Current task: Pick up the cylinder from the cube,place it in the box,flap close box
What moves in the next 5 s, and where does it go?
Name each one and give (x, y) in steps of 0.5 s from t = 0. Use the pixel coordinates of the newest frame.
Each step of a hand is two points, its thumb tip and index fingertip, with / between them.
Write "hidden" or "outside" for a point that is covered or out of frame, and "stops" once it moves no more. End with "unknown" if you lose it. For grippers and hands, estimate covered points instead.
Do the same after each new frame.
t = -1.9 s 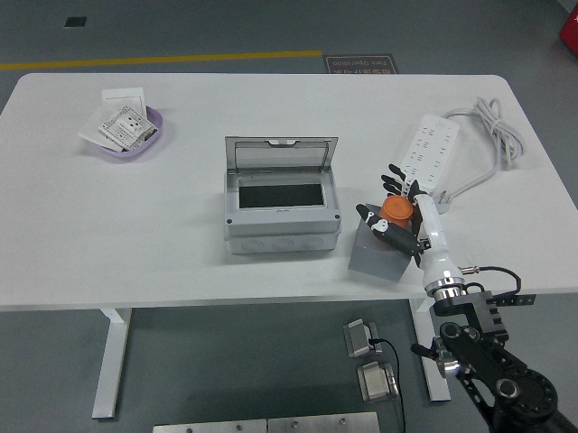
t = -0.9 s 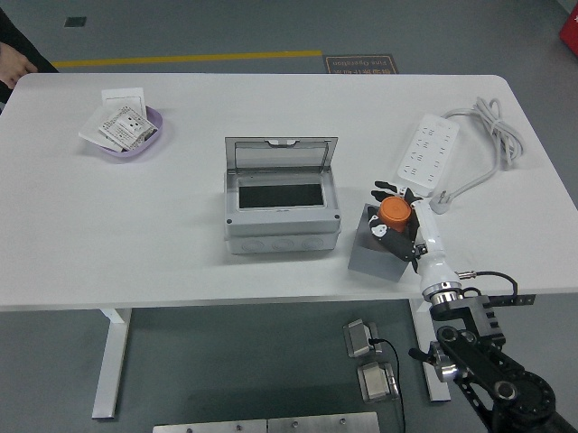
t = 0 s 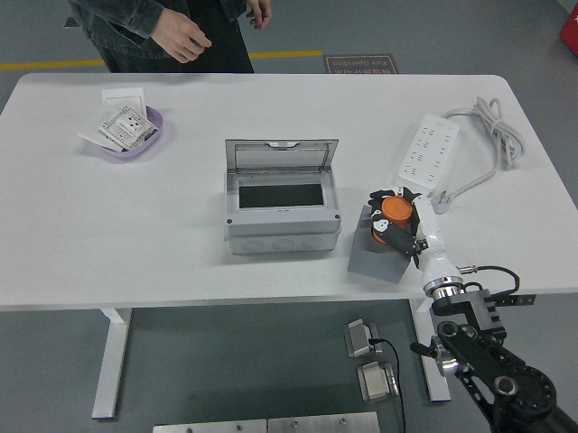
orange cylinder: (392, 220) (398, 216) (401, 192) (372, 177) (321, 173) (291, 167) (280, 174) (279, 182) (282, 185) (290, 195) (289, 202)
black and white robot hand: (375, 203)/(370, 196) (380, 195)/(376, 187) (380, 173)/(376, 165) (345, 163)/(339, 155) (295, 170)/(290, 160) (267, 173)/(257, 161) (256, 179)/(247, 170) (254, 187)/(245, 178) (255, 190)/(243, 176) (244, 203)/(243, 162) (238, 206)/(242, 161)
human hand on the left: (204, 35)/(211, 45) (203, 64)/(202, 78) (238, 65)/(237, 81) (238, 73)/(238, 88) (225, 78)/(224, 92) (198, 93)/(197, 100) (196, 96)/(195, 102) stops
human hand on the right: (247, 15)/(256, 27) (270, 61)/(273, 71) (272, 115)/(273, 138) (267, 121)/(265, 145) (274, 131)/(278, 163) (276, 127)/(279, 159) (277, 122)/(280, 153) stops

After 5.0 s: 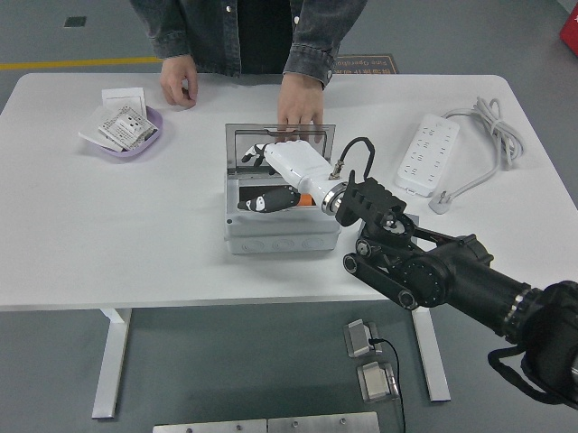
transparent box lid: (280, 148) (280, 148) (280, 148) (280, 148) (280, 149) (281, 156) (281, 165) (282, 171) (284, 182) (284, 189) (284, 189)
black and white robot hand: (238, 206)/(242, 161) (239, 192)/(247, 146) (251, 146)/(263, 102) (263, 125)/(279, 84) (263, 148)/(277, 108) (262, 167)/(273, 125) (259, 185)/(268, 143) (258, 198)/(267, 158) (262, 204)/(271, 167) (270, 198)/(280, 162) (309, 166)/(322, 130)
human hand on the left: (193, 98)/(192, 105) (193, 98)/(192, 105) (193, 98)/(192, 105) (193, 98)/(192, 105) (193, 98)/(192, 105) (194, 98)/(192, 105) (196, 92)/(193, 98) (176, 73)/(170, 78) outside outside outside
human hand on the right: (279, 121)/(280, 152) (279, 122)/(280, 154) (278, 125)/(279, 159) (278, 126)/(280, 161) (278, 125)/(279, 157) (278, 122)/(279, 153) (277, 121)/(277, 152) (272, 121)/(277, 151) (256, 122)/(278, 154) (86, 99)/(98, 107) outside

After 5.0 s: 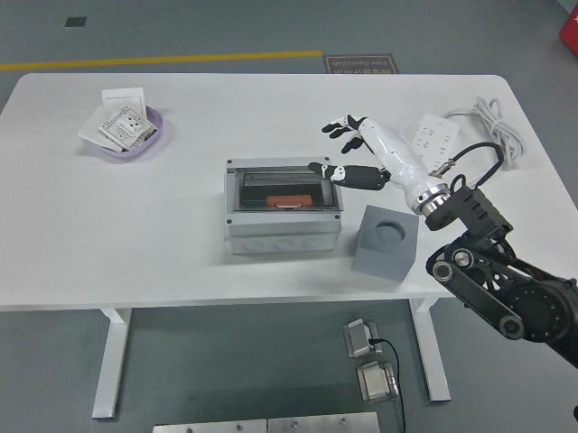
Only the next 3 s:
black and white robot hand: (309, 166)/(322, 130) (376, 141)/(395, 113) (448, 155)/(460, 141) (520, 147)/(528, 142) (567, 118)/(573, 114) (572, 113)/(576, 110) outside

